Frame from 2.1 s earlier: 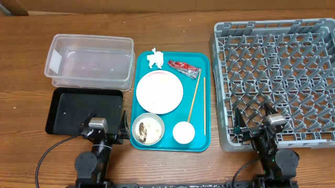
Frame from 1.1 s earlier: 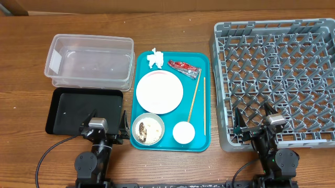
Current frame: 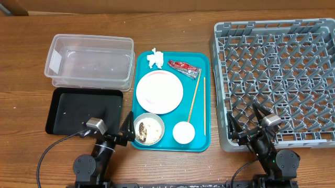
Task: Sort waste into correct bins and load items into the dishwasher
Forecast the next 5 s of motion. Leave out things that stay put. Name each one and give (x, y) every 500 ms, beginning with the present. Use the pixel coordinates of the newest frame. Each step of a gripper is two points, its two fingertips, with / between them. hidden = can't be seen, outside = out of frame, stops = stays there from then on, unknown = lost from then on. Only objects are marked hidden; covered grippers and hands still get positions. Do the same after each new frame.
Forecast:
white cup: (184, 133) (184, 133) (184, 133) (184, 133) (184, 133) (183, 113) (183, 97) (186, 97) (190, 99) (209, 103) (238, 111)
robot's left gripper: (108, 108)/(131, 112) (102, 108)/(128, 109) (120, 100)/(142, 95) (153, 123)/(180, 128) (163, 122)/(181, 125) (173, 128)/(173, 128) (166, 89)/(166, 89) (178, 96)/(178, 96) (176, 97)/(180, 96) (152, 107)/(167, 101) (149, 95)/(165, 93)
robot's right gripper: (228, 113)/(253, 103) (233, 108)/(257, 100) (224, 103)/(244, 101) (233, 99)/(255, 107) (234, 99)/(256, 108) (234, 101)/(256, 109) (216, 100)/(231, 94) (199, 108)/(203, 93) (189, 113)/(190, 101) (227, 108)/(240, 110) (244, 116)/(260, 123)

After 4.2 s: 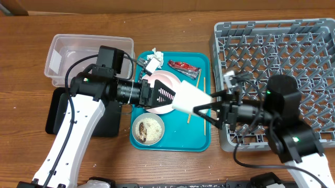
white cup: (192, 99) (221, 106) (243, 114) (240, 118) stops
grey bowl: (148, 129) (148, 129) (148, 129) (148, 129) (148, 129) (148, 129) (148, 129) hidden (127, 124) (115, 114) (102, 105)
rice with brown food scrap: (148, 131) (148, 131) (148, 131) (148, 131) (148, 131) (148, 131) (148, 131) hidden (127, 125) hidden hidden
robot's left gripper: (171, 102)/(180, 98) (150, 105)/(166, 100) (148, 95)/(164, 94) (142, 104)/(161, 105) (133, 105)/(152, 103) (128, 127)/(145, 124) (145, 120)/(158, 118) (161, 130)/(166, 131) (160, 131)/(160, 131) (116, 106)/(116, 106) (111, 99)/(111, 99)
robot's right gripper: (194, 109)/(199, 100) (240, 118)/(255, 124) (238, 116)/(258, 125) (235, 87)/(258, 94) (211, 95)/(230, 94) (208, 101)/(229, 100) (207, 101)/(229, 101) (205, 100)/(227, 101) (205, 102)/(227, 103) stops

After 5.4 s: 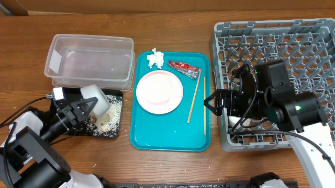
grey bowl: (96, 100) (108, 93) (121, 86) (142, 84) (169, 84) (159, 124) (160, 127) stops
robot's left gripper: (97, 99)/(97, 99) (96, 99)/(96, 99) (114, 97)/(114, 97) (169, 68)/(169, 68) (182, 86)/(182, 86) (171, 128)/(172, 128) (166, 118)/(178, 121) (153, 62)/(171, 62) (151, 59)/(169, 60) (158, 62)/(159, 62) (143, 57)/(143, 57)
robot's right gripper: (206, 104)/(228, 106) (206, 105)/(228, 107) (206, 100)/(228, 100) (222, 93)/(247, 97) (235, 102)/(262, 109) (237, 102)/(265, 111) (237, 102)/(265, 110) (237, 102)/(265, 110) (234, 103)/(262, 111) (236, 95)/(264, 103) (248, 98)/(278, 106)

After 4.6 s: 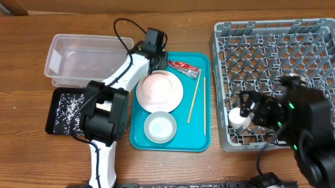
red foil wrapper: (185, 68) (185, 68) (185, 68) (185, 68) (187, 67) (187, 64) (188, 63) (188, 67) (164, 64) (119, 56) (115, 66)
robot's left gripper: (159, 60)/(159, 60) (132, 58)/(132, 58) (144, 41)/(166, 42) (180, 62)/(197, 63) (187, 72)/(193, 69) (182, 67)/(189, 64) (181, 60)/(194, 51) (190, 64)/(190, 64) (164, 56)/(164, 56) (101, 54)/(114, 48) (99, 62)/(114, 58)
robot's right gripper: (241, 95)/(270, 102) (248, 99)/(278, 107) (248, 103)/(278, 111) (248, 104)/(278, 112) (248, 106)/(278, 115) (248, 107)/(278, 115) (248, 109)/(279, 117) stops

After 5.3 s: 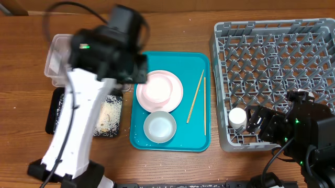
robot's left gripper: (130, 77)/(143, 77) (132, 90)/(161, 92) (97, 123)/(131, 118) (76, 133)/(109, 120) (90, 141)/(122, 128) (89, 137)/(120, 124) (71, 103)/(102, 96) (86, 107)/(113, 105) (97, 112)/(122, 110) stops
robot's right gripper: (248, 109)/(278, 117) (248, 109)/(278, 117) (248, 109)/(279, 117) (248, 109)/(278, 117) (248, 109)/(278, 117) (248, 109)/(278, 117) (248, 109)/(278, 117) (248, 109)/(278, 117) (248, 109)/(278, 117) (248, 109)/(278, 117) (235, 101)/(259, 105)

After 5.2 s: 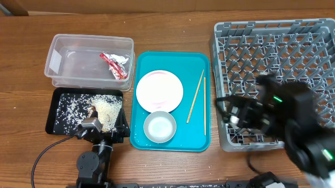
small pink bowl: (158, 89) (158, 89) (158, 89) (161, 91) (200, 67) (245, 57) (271, 57) (272, 60) (274, 63) stops
robot's right gripper: (212, 103)/(236, 105) (174, 96)/(190, 95) (169, 91)/(180, 90) (175, 94)/(175, 94) (210, 72)/(211, 72) (286, 62)/(286, 63) (279, 72)/(279, 72) (281, 73)/(281, 73) (282, 71)/(282, 71) (273, 70)/(273, 70) (284, 72)/(284, 72)

